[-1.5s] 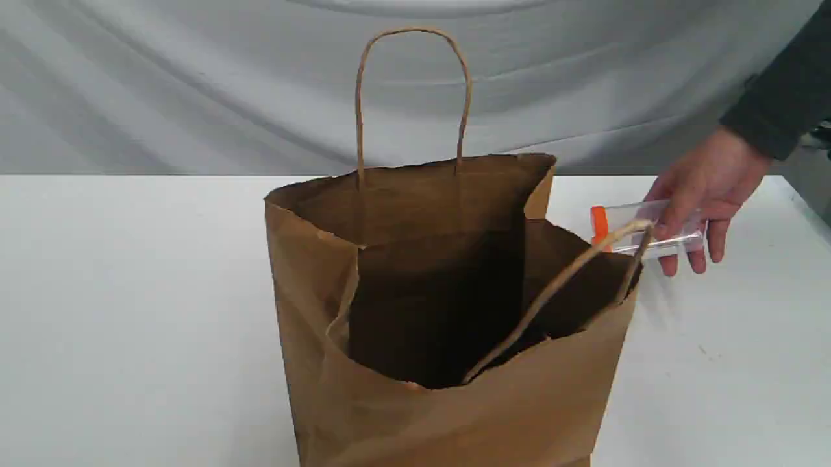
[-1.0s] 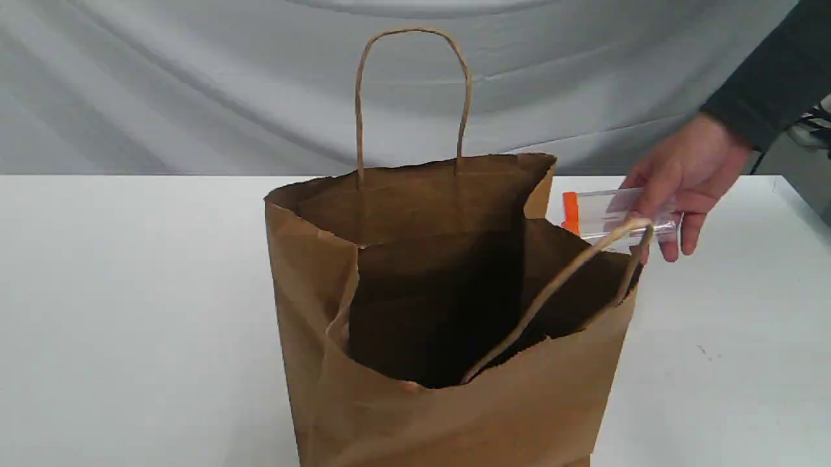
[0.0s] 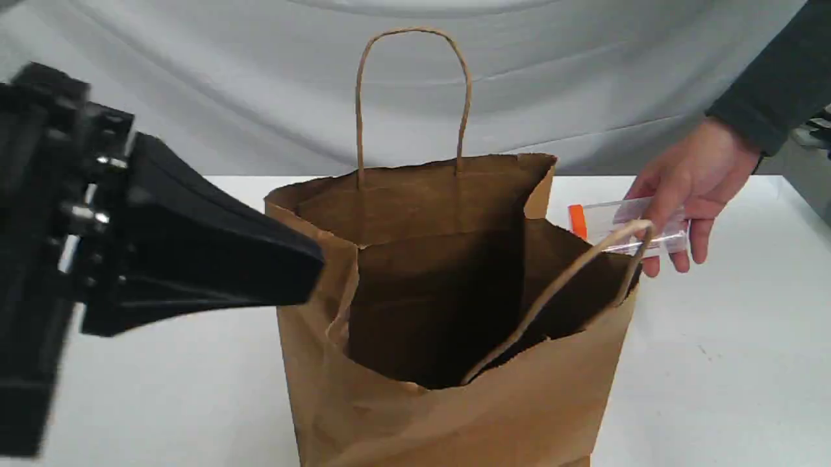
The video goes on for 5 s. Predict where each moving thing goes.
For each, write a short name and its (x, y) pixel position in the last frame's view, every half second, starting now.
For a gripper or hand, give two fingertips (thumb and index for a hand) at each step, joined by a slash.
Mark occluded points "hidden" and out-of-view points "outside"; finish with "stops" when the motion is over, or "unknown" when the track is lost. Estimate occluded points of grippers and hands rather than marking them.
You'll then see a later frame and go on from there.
clear plastic container with orange cap: (628, 227) (633, 231) (637, 234) (635, 231) (635, 230) (635, 234) (636, 233) (631, 226) (621, 214) (610, 198) (600, 184)
left gripper: (318, 278)/(319, 257) (437, 301)/(403, 245) (555, 325)/(487, 233) (578, 323)/(525, 260) (561, 311)/(551, 300) (560, 345)/(550, 333) (552, 360)/(541, 346) (552, 364)/(541, 349) stops
right gripper: outside outside outside outside outside outside outside (547, 109)/(556, 119) (519, 130)/(533, 137) (504, 160)/(529, 161) (499, 183)/(521, 182)
human hand: (644, 230)/(621, 244) (649, 235)/(626, 248) (653, 240)/(631, 252) (651, 238)/(629, 251) (648, 237)/(628, 250) (648, 239)/(628, 252) (649, 239)/(628, 252) (644, 231)/(622, 246) (633, 217)/(611, 233) (620, 197)/(599, 214) (611, 181)/(590, 198)

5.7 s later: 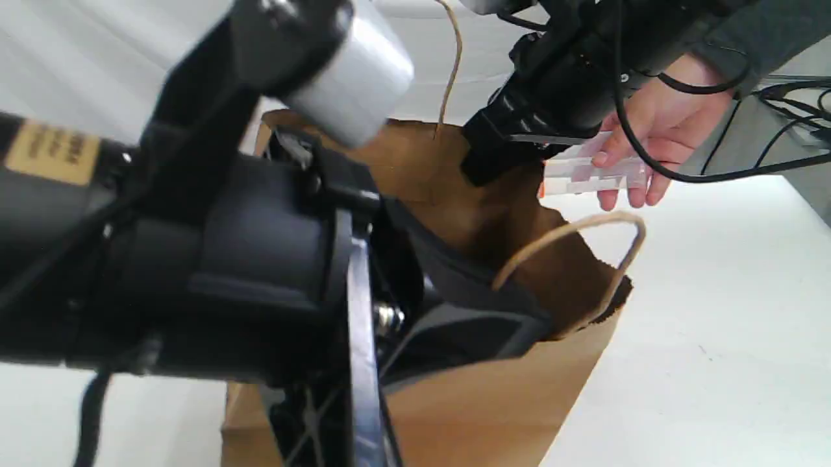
brown paper bag: (415, 311) (341, 284) (327, 279) (332, 281) (356, 288) (380, 281) (404, 273) (417, 267) (417, 274) (416, 282) (408, 281)
clear plastic container with orange cap: (592, 169) (576, 137) hidden (493, 42) hidden hidden hidden hidden hidden hidden hidden
left gripper: (547, 324)/(536, 309) (570, 153)/(559, 136) (562, 153)/(552, 136) (561, 154)/(551, 137) (556, 163)/(545, 148) (505, 185)/(499, 171) (455, 207)/(453, 194) (420, 210)/(421, 197) (422, 212)/(423, 201) (431, 234)/(433, 223) (417, 219)/(402, 197)
right gripper: (471, 175)/(487, 174) (496, 135)/(510, 138) (480, 159)/(495, 161) (480, 160)/(494, 163) (478, 163)/(492, 166) (488, 156)/(502, 159) (499, 149)/(511, 152) (504, 145)/(516, 148) (502, 157)/(514, 160) (500, 169)/(512, 172) (500, 173)/(512, 175)
human hand: (600, 161)/(580, 180) (584, 132)/(566, 154) outside (587, 45)/(563, 26) (712, 86)/(701, 78) outside outside outside outside outside outside

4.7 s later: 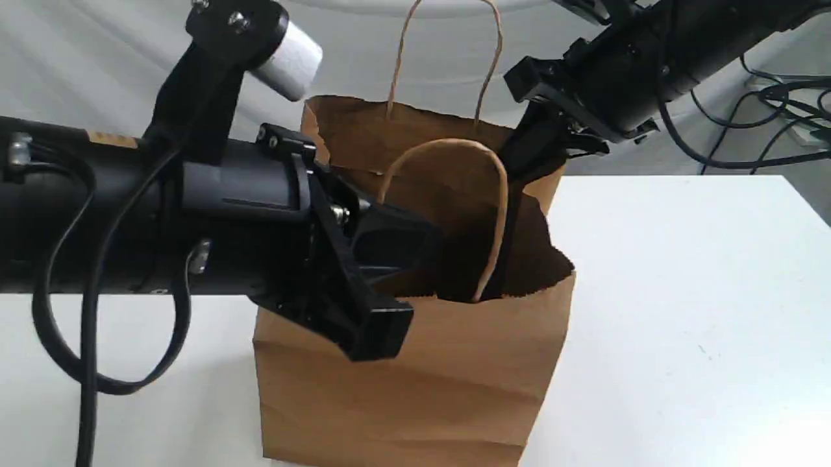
brown paper bag: (414, 283) (404, 279) (393, 276) (403, 280) (393, 288) stops
left gripper: (434, 243)/(436, 232) (406, 202)/(380, 174) (378, 162)/(323, 115) (286, 269)/(230, 201) (212, 244)/(168, 189) (193, 259)/(149, 202) outside outside outside outside outside
right gripper: (500, 173)/(512, 175) (500, 173)/(512, 175) (501, 173)/(513, 175) (501, 173)/(513, 175) (487, 169)/(512, 173) (482, 156)/(526, 163) outside outside outside outside outside

